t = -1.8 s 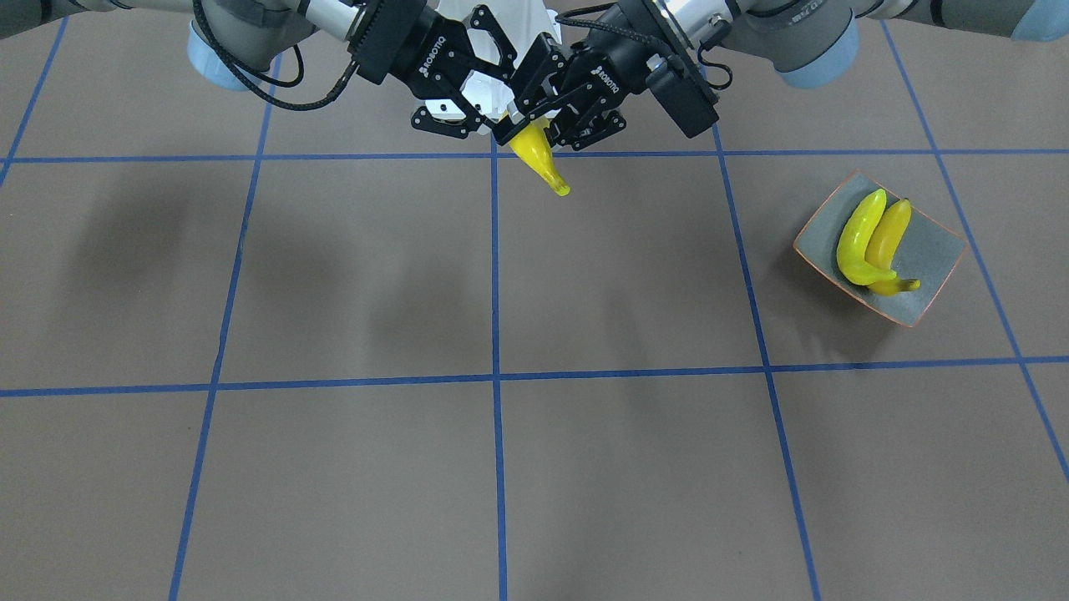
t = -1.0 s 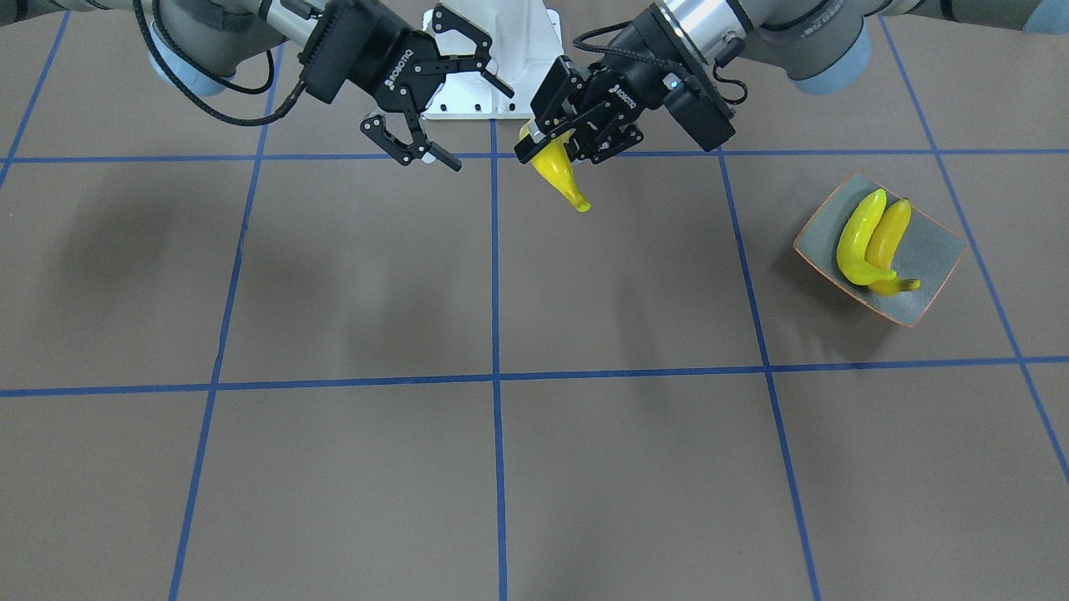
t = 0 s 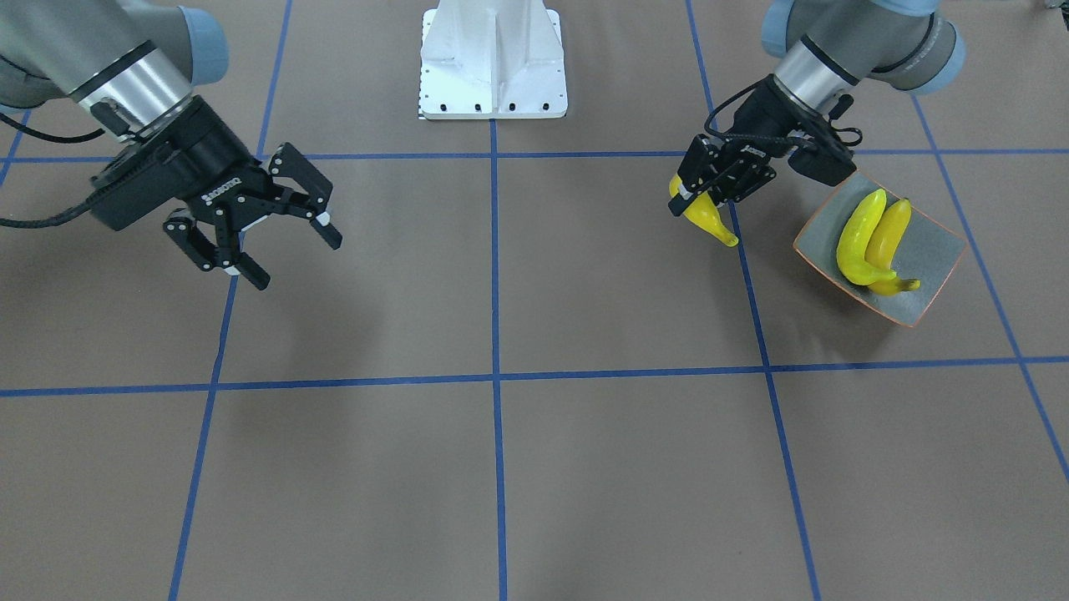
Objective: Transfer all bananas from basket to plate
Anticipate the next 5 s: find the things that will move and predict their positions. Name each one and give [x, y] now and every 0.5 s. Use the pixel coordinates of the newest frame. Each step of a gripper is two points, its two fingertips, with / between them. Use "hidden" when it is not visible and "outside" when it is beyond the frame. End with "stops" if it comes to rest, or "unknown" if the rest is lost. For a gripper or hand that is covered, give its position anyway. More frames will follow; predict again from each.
small yellow banana: [703, 210] [756, 219] [809, 227] [862, 235] [856, 232] [850, 228] stops
robot's left gripper: [696, 217]/[676, 211] [778, 223]/[757, 220] [842, 225]/[820, 224] [865, 240]/[840, 243] [867, 244]/[821, 251] [862, 228]/[801, 229] [840, 209]/[780, 203] [833, 207]/[774, 199] [830, 208]/[771, 199] stops
robot's right gripper: [336, 245]/[271, 283] [206, 290]/[136, 324] [143, 304]/[70, 338] [140, 303]/[67, 338] [137, 304]/[64, 338] [62, 311]/outside outside outside outside outside outside

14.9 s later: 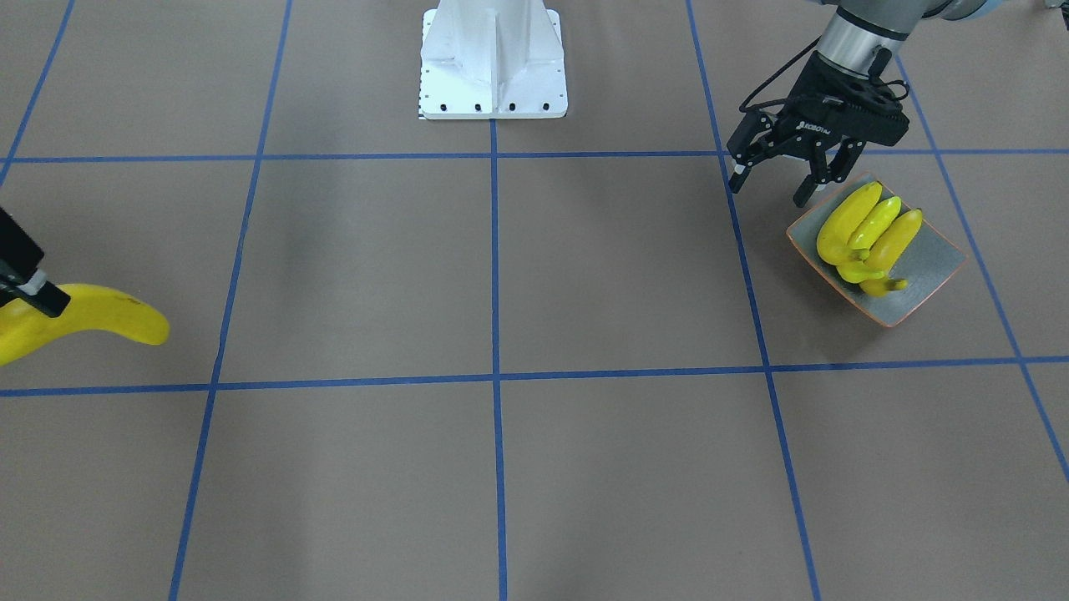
large yellow banana: [67, 317] [165, 281] [264, 245] [345, 208] [377, 167] [409, 128] [429, 108] [438, 97] [444, 91] [449, 85] [445, 81]
robot's left gripper: [796, 204]/[736, 190] [720, 192]/[659, 165] [637, 150]/[580, 101] [561, 125]/[515, 58] [524, 127]/[491, 51] [513, 130]/[484, 51] [504, 120]/[477, 40] [495, 111]/[470, 31] [486, 103]/[462, 22] [469, 89]/[447, 8] [447, 81]/[425, 5]
robot's right gripper: [73, 309]/[37, 316] [230, 259]/[195, 271] [315, 211]/[282, 229] [360, 179]/[329, 201] [389, 134]/[360, 158] [417, 97]/[390, 122] [435, 73]/[410, 101] [443, 65]/[419, 94] [454, 54]/[429, 84] stops

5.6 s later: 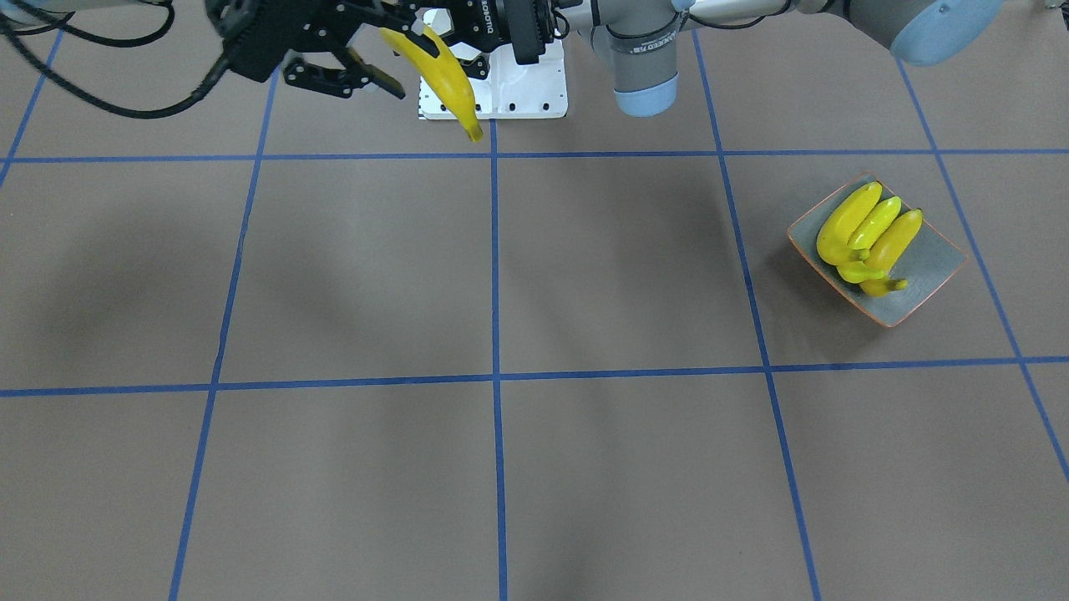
large yellow banana: [439, 75] [461, 81] [510, 96] [608, 126] [708, 152] [823, 162] [938, 172] [990, 188] [964, 214] [941, 217] [920, 214]
robot's left gripper: [398, 47]/[387, 13] [417, 44]/[407, 12] [457, 84]/[445, 55] [540, 145]/[525, 121] [664, 153]/[645, 134] [833, 162]/[810, 147] [934, 183]/[908, 170] [1009, 215]/[982, 204] [1008, 240]/[989, 228] [975, 247]/[961, 233] [956, 240]/[947, 225]
robot's right gripper: [424, 54]/[395, 91] [321, 40]/[266, 112] [194, 155]/[133, 204] [51, 313]/outside outside outside outside outside outside outside outside

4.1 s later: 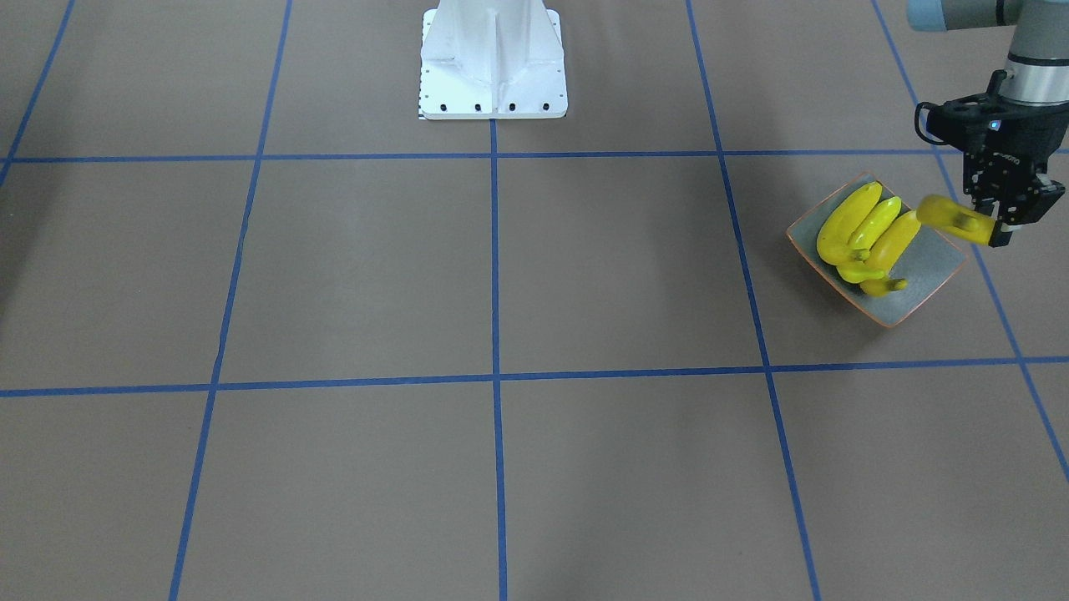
large yellow banana: [959, 219] [937, 216] [916, 214] [896, 213] [881, 219] [865, 224] stops
robot's left gripper: [996, 245]/[978, 232] [975, 245]/[962, 231] [951, 239]/[942, 225] [938, 239]/[930, 223] [936, 241]/[924, 215] [925, 235]/[901, 202] [980, 229]/[921, 198] [1042, 212]/[975, 192] outside/[1036, 188] outside/[1059, 181] outside

